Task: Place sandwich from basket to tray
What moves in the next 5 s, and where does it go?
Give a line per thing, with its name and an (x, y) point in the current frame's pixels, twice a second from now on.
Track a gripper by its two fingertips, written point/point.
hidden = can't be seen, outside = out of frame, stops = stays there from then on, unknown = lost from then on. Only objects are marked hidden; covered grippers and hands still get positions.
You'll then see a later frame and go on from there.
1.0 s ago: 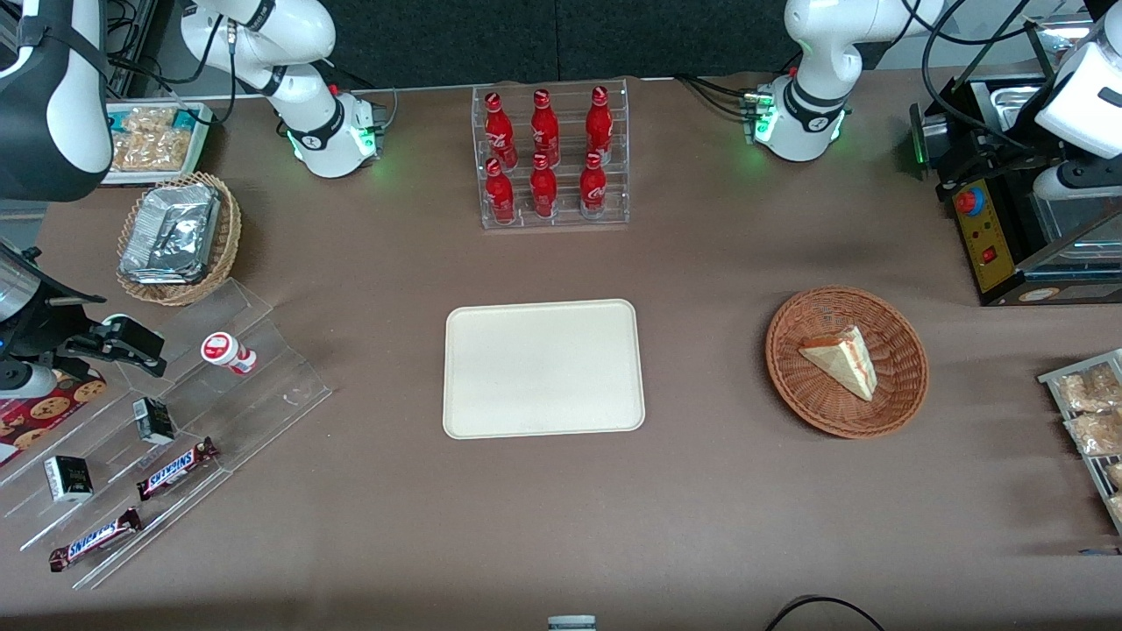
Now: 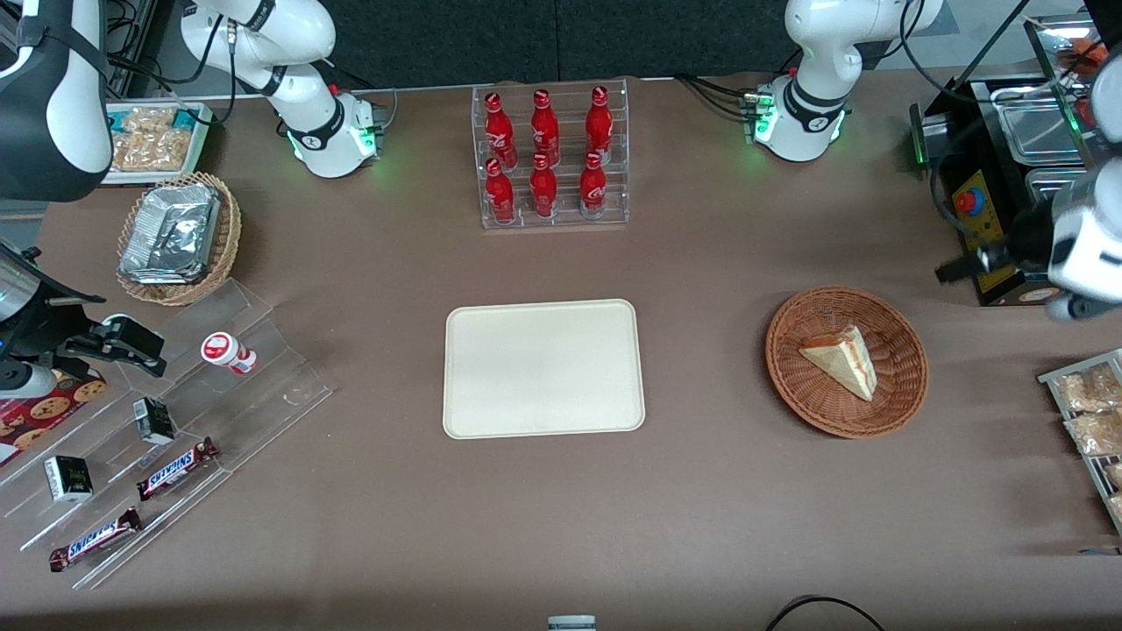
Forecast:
triangular sandwich: (843, 359) (843, 359) (843, 359) (843, 360) (821, 356) (736, 331) (598, 335) (537, 349) (545, 366) stops
gripper: (942, 272)/(998, 250) (905, 343)/(933, 303) (856, 368)/(873, 326) (831, 371)/(845, 336) (845, 365)/(853, 345) (730, 314)/(739, 304) (573, 313)/(583, 308) (534, 328)/(545, 326) (546, 354)/(556, 352) (534, 354)/(557, 351) (556, 356)/(605, 344)

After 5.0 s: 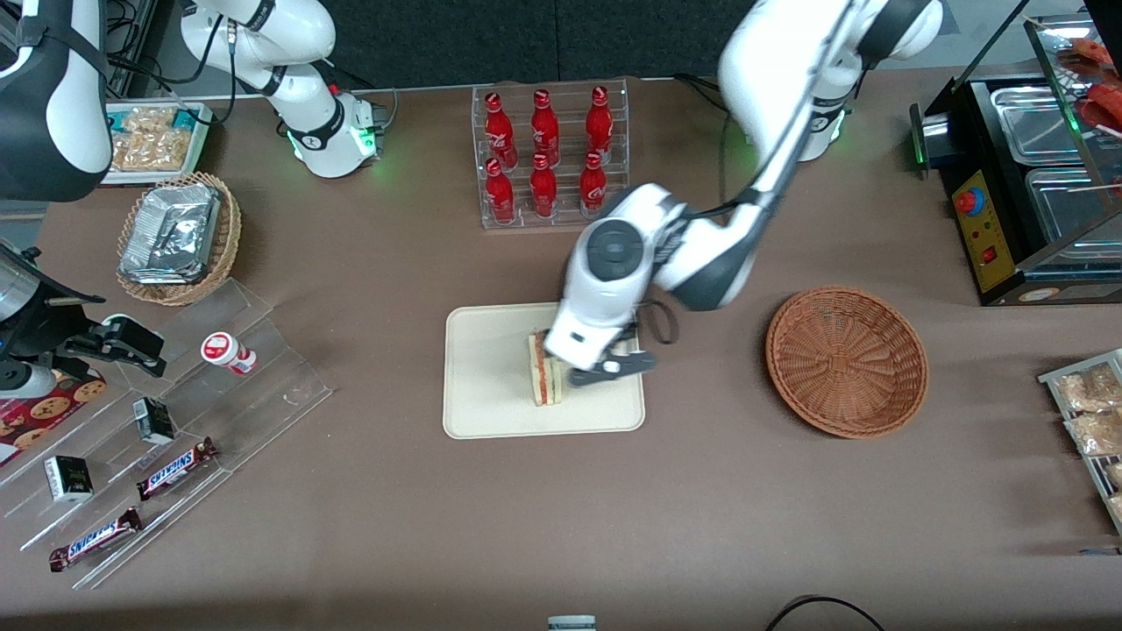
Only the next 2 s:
gripper: (559, 356)/(608, 345) (692, 345)/(743, 336) (833, 303)/(890, 299) (924, 262)/(991, 257) (941, 241)/(1012, 237)

